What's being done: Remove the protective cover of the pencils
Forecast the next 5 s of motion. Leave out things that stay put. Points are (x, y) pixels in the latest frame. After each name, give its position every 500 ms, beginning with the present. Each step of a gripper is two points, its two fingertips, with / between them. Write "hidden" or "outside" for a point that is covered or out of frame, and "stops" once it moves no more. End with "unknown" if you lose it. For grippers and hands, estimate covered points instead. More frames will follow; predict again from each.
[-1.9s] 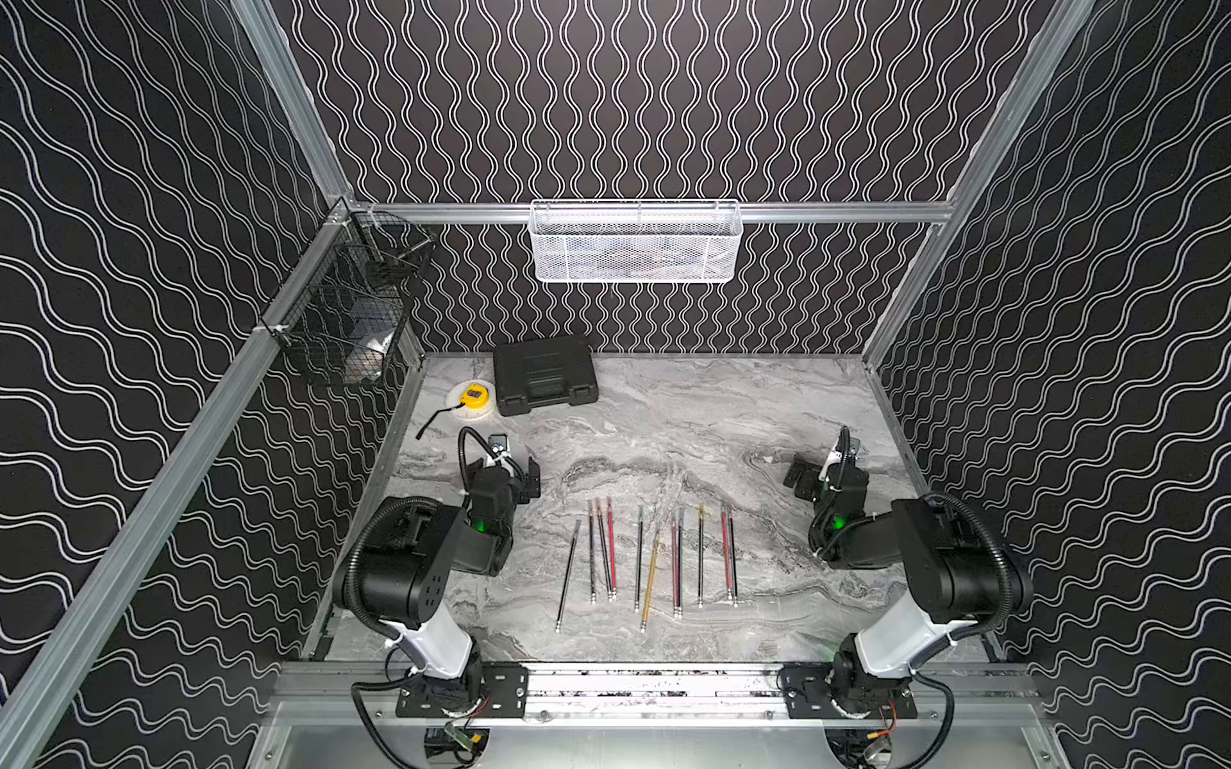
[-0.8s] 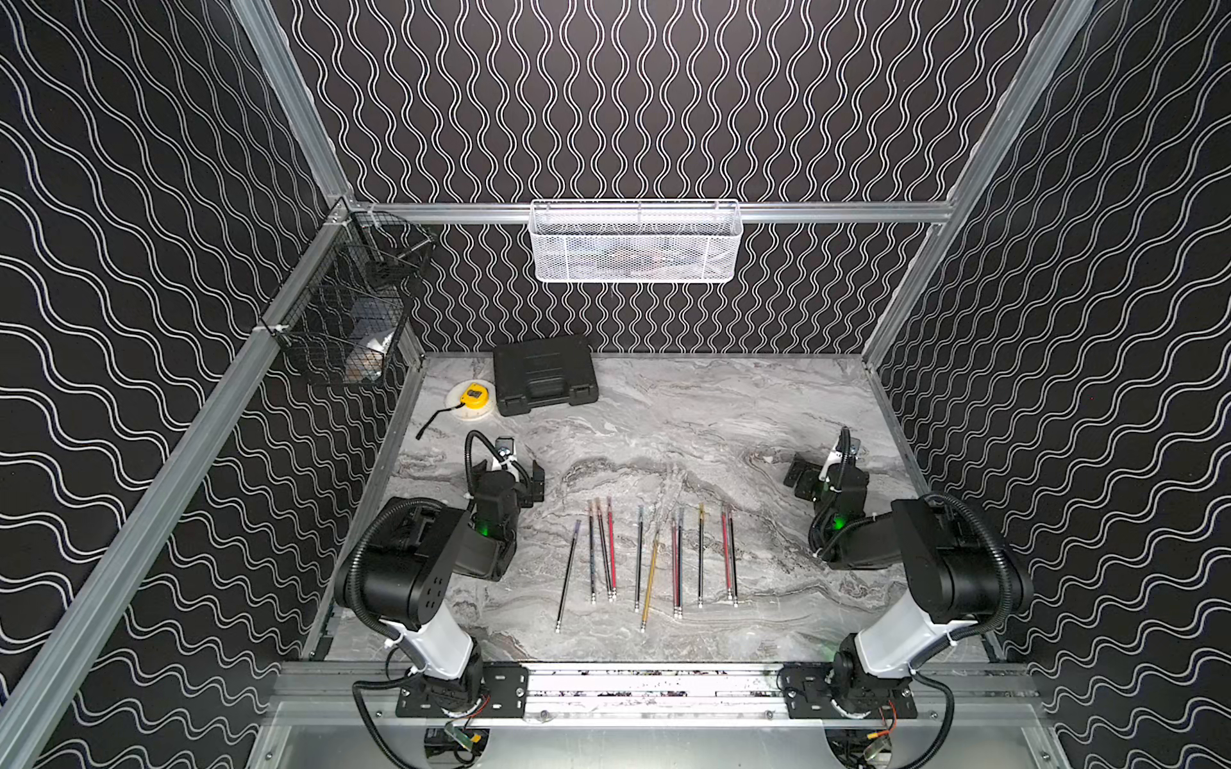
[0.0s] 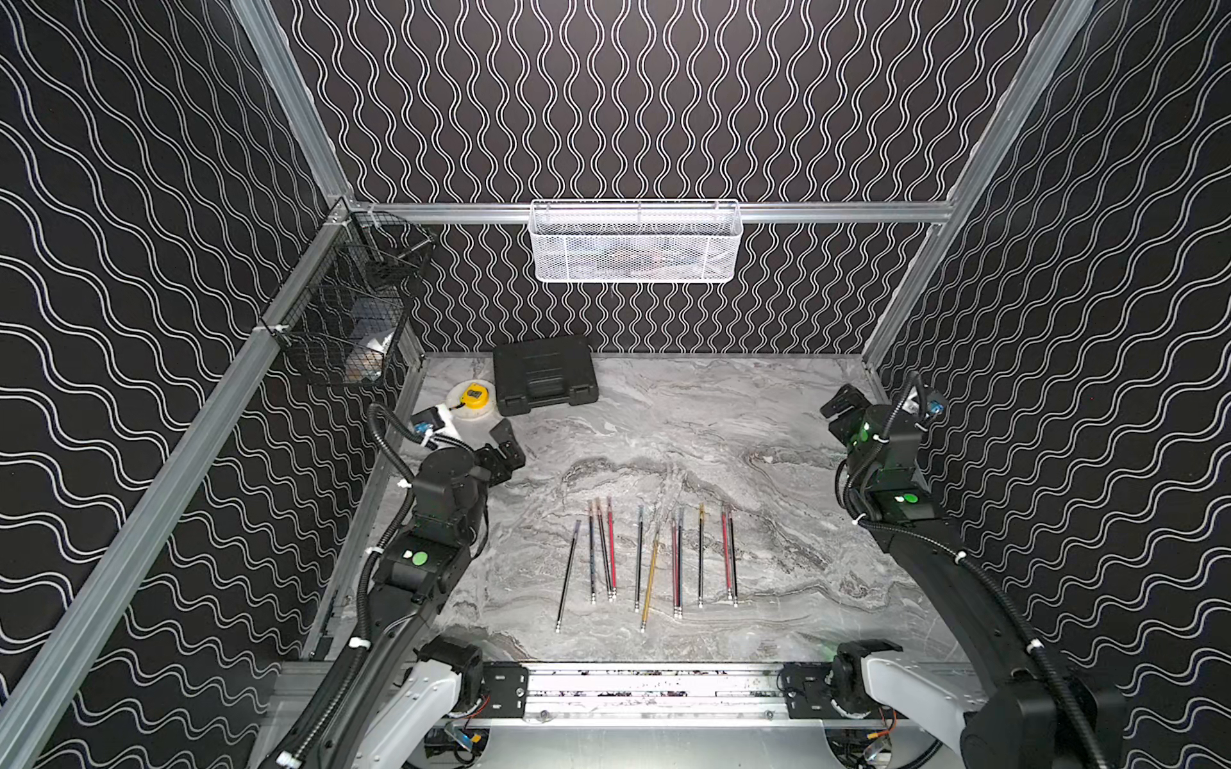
dark blue pencil: (567, 575) (567, 575) (567, 575) (567, 575) (567, 575) (570, 572) hidden hidden (594, 563) (600, 557) (605, 551)
robot's left gripper: (459, 443)/(508, 422) (471, 504)/(518, 483) (433, 521)/(479, 486) (424, 542)/(471, 508) (415, 550)/(461, 513) (413, 553)/(459, 516) (413, 554)/(458, 516) (413, 554)/(458, 516) (447, 526)/(491, 499) (534, 494)/(564, 486) (548, 503)/(566, 496)
robot's right gripper: (852, 387)/(891, 422) (725, 444)/(765, 462) (617, 489)/(651, 490) (579, 539)/(601, 536) (559, 576)/(580, 570) (574, 570)/(580, 568) (587, 563)/(587, 563) (579, 564)/(580, 564) (582, 555)/(582, 555) (604, 548)/(604, 548) (610, 538)/(610, 538)

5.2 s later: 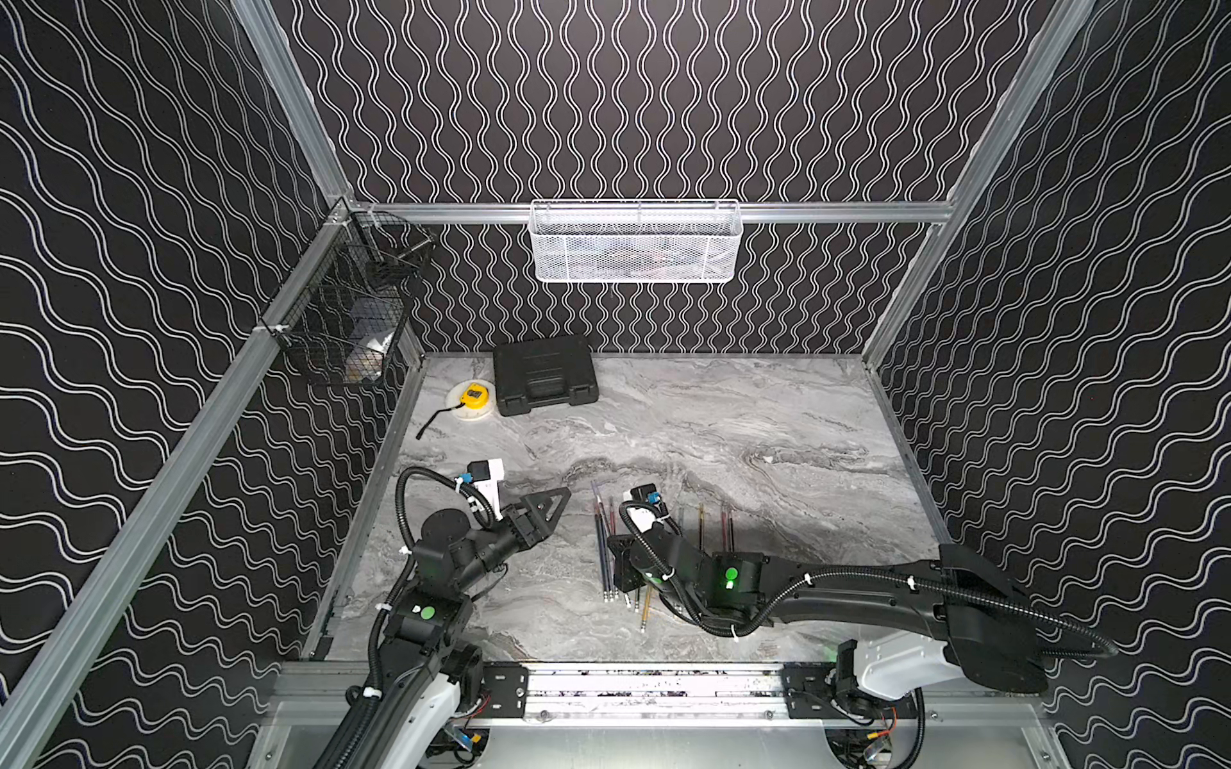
dark blue pencil: (606, 550) (602, 548) (592, 559) (591, 557) (589, 554) (587, 552) (591, 554) (595, 558) (600, 570) (605, 582) (594, 581)
robot's left gripper: (552, 500)/(569, 493) (562, 497)/(575, 492) (575, 507)/(582, 505) (576, 502)/(582, 499) (577, 497)/(580, 495) (575, 494)/(577, 493) (577, 493)/(579, 492) (580, 486)/(583, 484) (567, 477)/(571, 475) (540, 496)/(545, 494) (536, 511)/(540, 509)
robot's right gripper: (608, 538)/(608, 538) (595, 535)/(595, 535) (583, 542)/(583, 542) (583, 544)/(583, 544) (581, 541)/(581, 541) (567, 539)/(583, 532) (575, 537)/(576, 536) (583, 543)/(584, 543) (587, 553)/(588, 553) (591, 567)/(592, 566) (580, 571)/(581, 570)

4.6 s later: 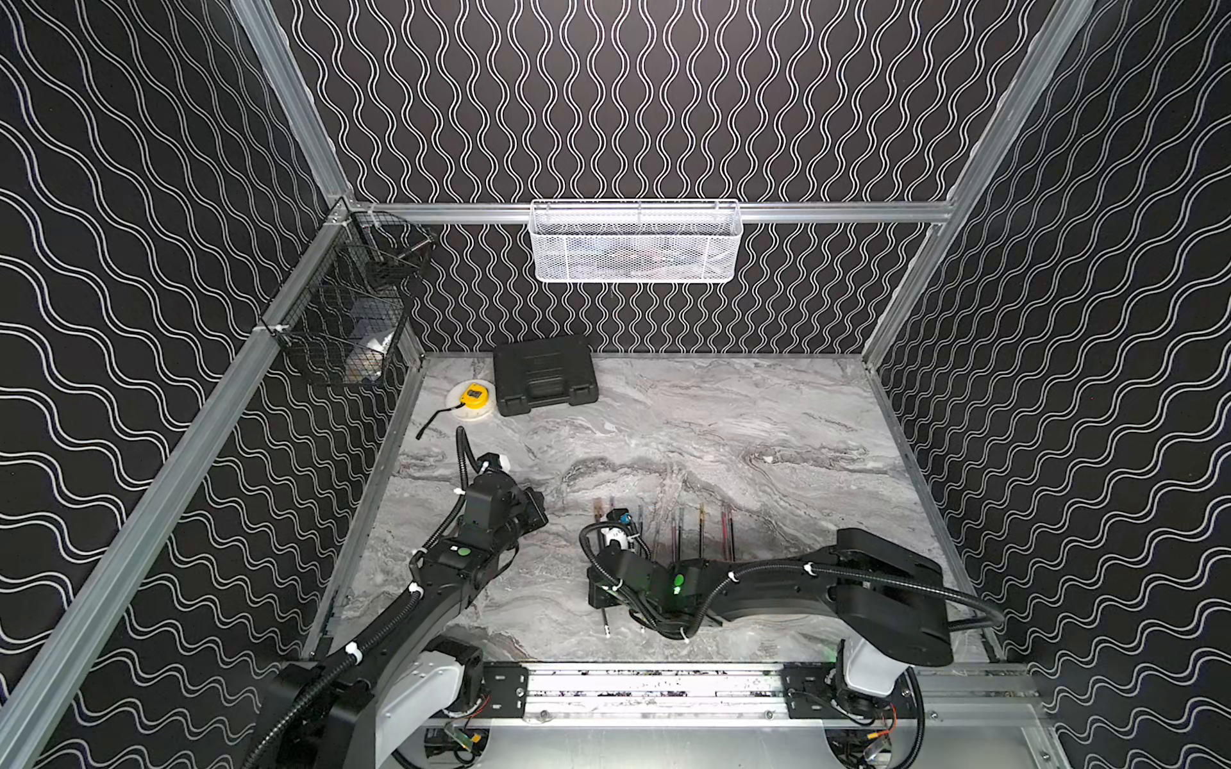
dark blue pencil: (602, 583) (592, 581) (583, 579) (576, 577) (572, 574) (562, 565) (554, 559) (556, 559) (574, 557) (585, 556) (586, 556)
robot's left gripper: (538, 498)/(542, 496) (535, 510)/(540, 508) (535, 506)/(539, 504) (533, 499)/(541, 495) (529, 505)/(541, 500) (500, 496)/(531, 479) (463, 515)/(504, 484) (468, 517)/(509, 485) (487, 513)/(524, 483) (503, 506)/(543, 484) (504, 501)/(543, 481)
robot's right gripper: (588, 569)/(589, 568) (580, 571)/(581, 571) (568, 570)/(569, 570) (569, 570)/(570, 570) (565, 566)/(566, 566) (555, 554)/(556, 554) (546, 551)/(551, 550) (547, 550)/(554, 549) (583, 540)/(595, 538) (591, 548)/(599, 546) (592, 552)/(599, 551)

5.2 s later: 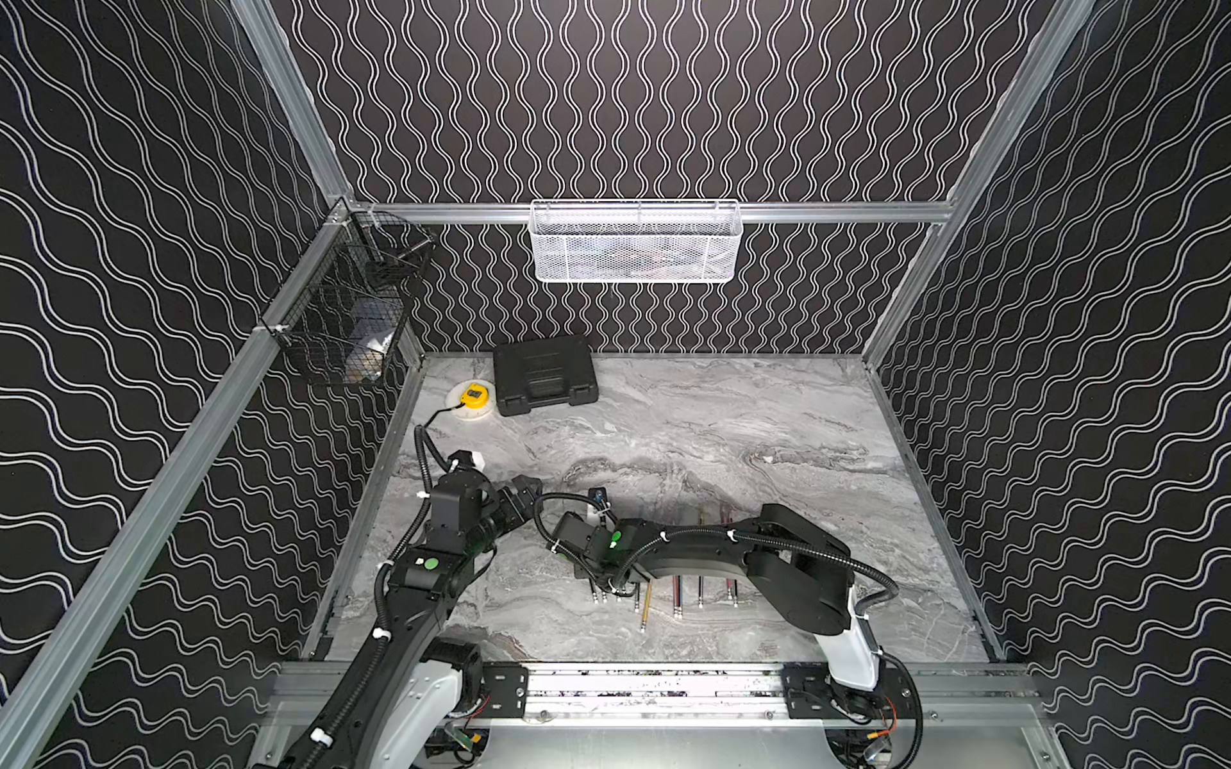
robot's left gripper: (502, 503)/(541, 483) (479, 509)/(519, 484) (474, 511)/(514, 484) (481, 508)/(520, 482) (478, 509)/(517, 482) (478, 509)/(518, 483) (479, 510)/(518, 484) (506, 501)/(541, 482) (546, 494)/(567, 481) (573, 491)/(586, 486) (577, 492)/(585, 489)
robot's right gripper: (590, 550)/(595, 549) (586, 547)/(589, 547) (591, 550)/(591, 549) (591, 548)/(591, 548) (583, 554)/(583, 554) (579, 555)/(580, 555) (570, 556)/(570, 556) (583, 552)/(583, 552) (587, 545)/(588, 545) (576, 541)/(577, 541) (577, 543)/(577, 543)

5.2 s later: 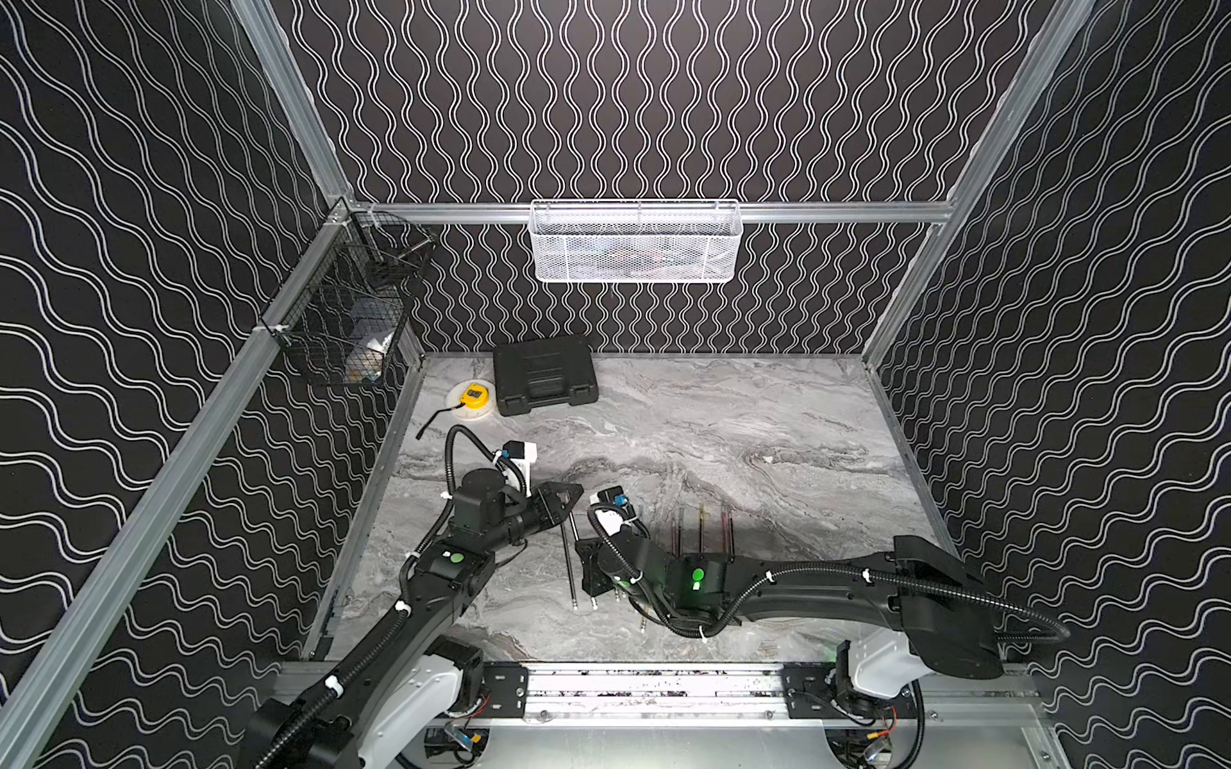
dark blue pencil: (583, 554) (581, 554) (583, 555) (585, 557) (584, 568) (579, 595) (586, 592) (598, 583) stops
robot's right gripper: (576, 542)/(576, 542) (570, 544)/(579, 540) (562, 540)/(568, 537) (568, 541)/(570, 541) (572, 549)/(574, 548) (563, 582)/(564, 581) (575, 575)/(577, 574) (590, 567)/(591, 567) (593, 567)/(594, 567) stops

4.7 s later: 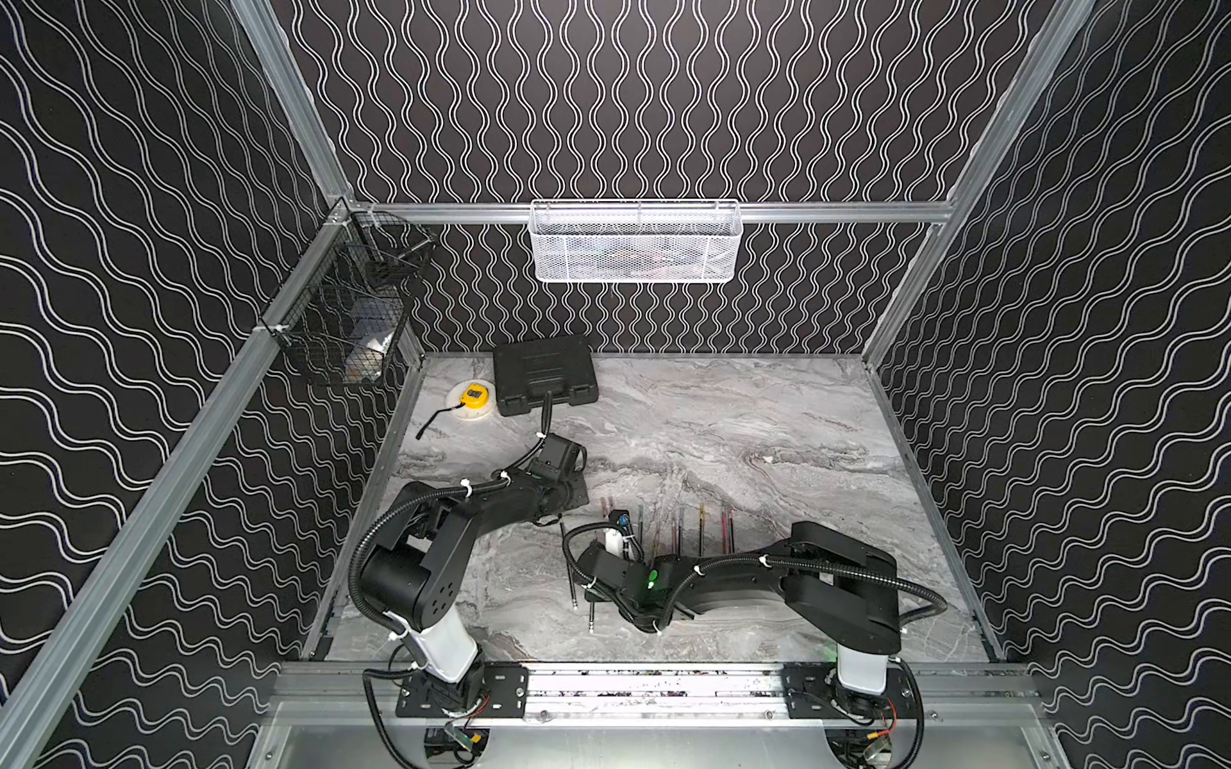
robot's left gripper: (571, 495)/(575, 494) (571, 491)/(577, 490) (571, 491)/(579, 489) (571, 485)/(585, 481) (560, 487)/(575, 482) (559, 488)/(574, 484) (558, 488)/(572, 483) (556, 489)/(571, 485) (556, 490)/(574, 484) (570, 486)/(590, 480) (586, 483)/(605, 479)
robot's right gripper: (589, 566)/(600, 566) (581, 564)/(602, 563) (599, 552)/(622, 551) (623, 553)/(643, 553) (610, 550)/(626, 549) (600, 555)/(611, 553) (599, 556)/(607, 555) (604, 554)/(605, 554) (615, 557)/(616, 557) (624, 554)/(624, 554) (621, 548)/(622, 548)

